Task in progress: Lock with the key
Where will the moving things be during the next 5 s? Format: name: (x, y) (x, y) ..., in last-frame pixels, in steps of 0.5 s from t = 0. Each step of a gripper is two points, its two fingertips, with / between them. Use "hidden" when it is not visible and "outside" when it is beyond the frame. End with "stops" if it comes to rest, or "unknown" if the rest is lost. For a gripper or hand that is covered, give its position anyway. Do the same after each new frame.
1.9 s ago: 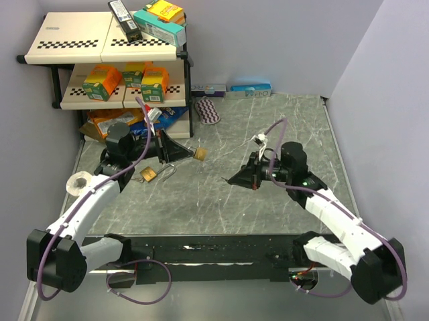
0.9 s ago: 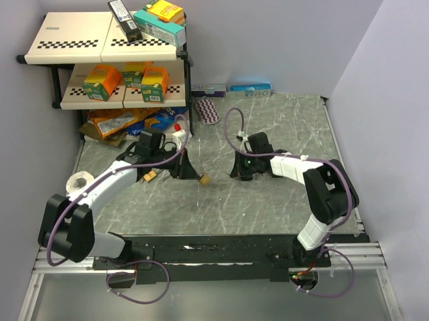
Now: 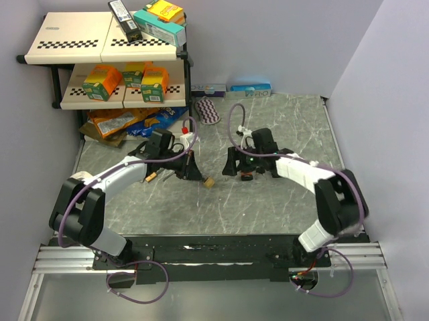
small brass padlock: (207, 181) (208, 184) hidden hidden hidden (215, 177) stops
robot's left gripper: (204, 180)/(204, 180) (206, 184)/(206, 184) (208, 182)/(208, 182) (201, 177)/(205, 177) (156, 151)/(170, 150) (144, 150)/(160, 149) (143, 152)/(159, 151) (139, 153)/(157, 153) (131, 166)/(148, 173) (143, 169)/(157, 181) (141, 169)/(154, 180)
robot's right gripper: (223, 173)/(235, 169) (206, 195)/(213, 180) (207, 190)/(215, 176) (209, 186)/(214, 179) (207, 177)/(214, 175) (210, 180)/(218, 178) (212, 179)/(220, 178) (206, 178)/(224, 176) (202, 159)/(220, 151) (224, 155)/(240, 143) (228, 153)/(244, 140)

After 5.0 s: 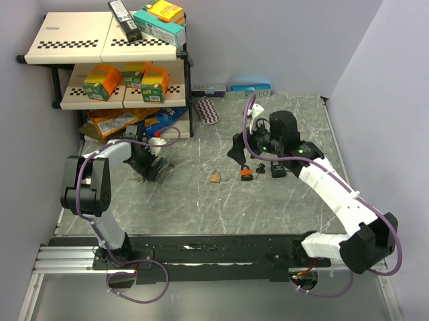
large long-shackle brass padlock: (157, 173) (163, 169) (178, 163) (184, 159) (183, 157) (182, 157) (182, 156) (185, 156) (197, 166) (205, 177) (205, 181)
silver keys on a ring: (137, 179) (146, 179) (171, 177) (184, 174) (185, 171) (185, 170) (187, 169) (191, 170) (209, 180) (225, 189) (225, 191)
robot's left gripper: (141, 169)/(154, 180) (154, 175)/(163, 178) (174, 172)/(181, 166) (181, 166)/(186, 156) (182, 165)/(186, 154) (182, 165)/(186, 154) (182, 163)/(186, 152) (180, 167)/(187, 148) (167, 148)/(180, 144) (180, 164)/(182, 184) (192, 177)/(192, 187)
robot's right gripper: (228, 153)/(244, 140) (224, 163)/(238, 153) (220, 171)/(232, 163) (193, 165)/(208, 159) (184, 161)/(200, 156) (181, 166)/(194, 163) (180, 163)/(184, 162) (186, 164)/(189, 164) (205, 175)/(206, 174) (214, 186)/(214, 184) (215, 189)/(214, 187)

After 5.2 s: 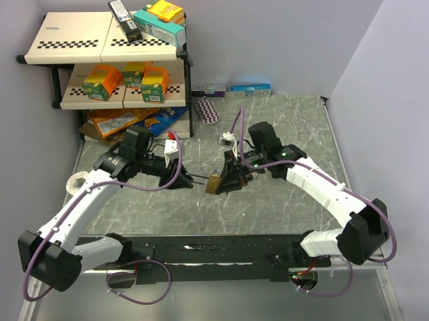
large long-shackle brass padlock: (206, 182) (207, 186) (209, 192) (211, 199) (210, 199) (203, 190) (195, 182) (194, 187) (193, 189) (184, 187) (173, 166)
silver keys on a ring: (225, 192) (227, 195) (230, 200) (232, 207) (233, 208) hidden (211, 173) (210, 182) (212, 185) (221, 169) (203, 178)
robot's left gripper: (193, 181)/(193, 186) (197, 189)/(197, 190) (202, 194)/(202, 195) (206, 203)/(206, 203) (211, 215)/(211, 216) (205, 198)/(204, 199) (193, 192)/(193, 192) (192, 197)/(191, 198) (191, 198)/(191, 199) (182, 199)/(182, 200) (172, 172)/(172, 172)
robot's right gripper: (215, 191)/(215, 188) (217, 193)/(217, 190) (218, 197)/(218, 195) (219, 205)/(220, 203) (214, 202)/(214, 200) (210, 187)/(209, 184) (224, 181)/(223, 170) (212, 188)/(209, 177) (208, 181)/(208, 181) (223, 163)/(223, 163) (200, 175)/(200, 175)

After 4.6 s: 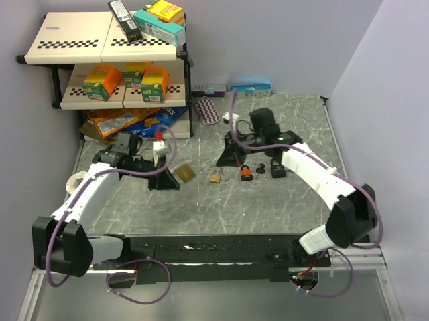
large long-shackle brass padlock: (180, 176) (170, 161) (169, 161) (169, 164) (168, 169) (177, 180) (182, 183) (184, 184) (199, 166) (194, 151) (177, 144)
silver keys on a ring: (217, 170) (197, 182) (197, 181) (200, 179) (199, 179) (199, 179) hidden hidden (199, 179) stops
robot's left gripper: (179, 186)/(179, 187) (171, 170)/(172, 170) (171, 170)/(172, 170) (171, 172)/(172, 173) (168, 178)/(168, 179) (174, 192)/(174, 193) (179, 190)/(179, 191) (180, 192)/(180, 193) (163, 155)/(169, 165) (162, 161)/(168, 151) (169, 159)/(171, 144)
robot's right gripper: (217, 164)/(217, 164) (195, 179)/(195, 179) (196, 182)/(196, 182) (197, 175)/(201, 173) (195, 176)/(204, 165) (198, 185)/(200, 168) (192, 193)/(194, 179) (190, 184)/(190, 184) (208, 167)/(209, 165) (204, 150)/(207, 148) (182, 153)/(185, 151)

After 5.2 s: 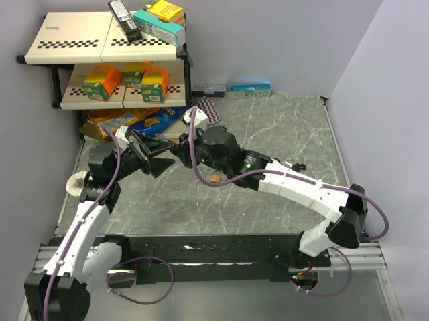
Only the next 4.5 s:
large long-shackle brass padlock: (170, 141) hidden hidden (168, 162) (168, 177) (174, 176) (177, 173) stops
robot's left gripper: (173, 160)/(173, 144) (176, 156)/(175, 141) (175, 152)/(174, 141) (166, 167)/(172, 157) (165, 182)/(178, 177) (169, 180)/(182, 178) (173, 177)/(186, 177) (171, 176)/(190, 175) (167, 167)/(188, 166) (152, 151)/(171, 153)
robot's right gripper: (174, 150)/(178, 148) (171, 154)/(175, 152) (171, 152)/(174, 149) (177, 170)/(196, 152) (221, 161)/(240, 150) (234, 167)/(253, 159) (233, 168)/(252, 161) (234, 168)/(252, 162) (242, 160)/(261, 155) (265, 164)/(285, 162)

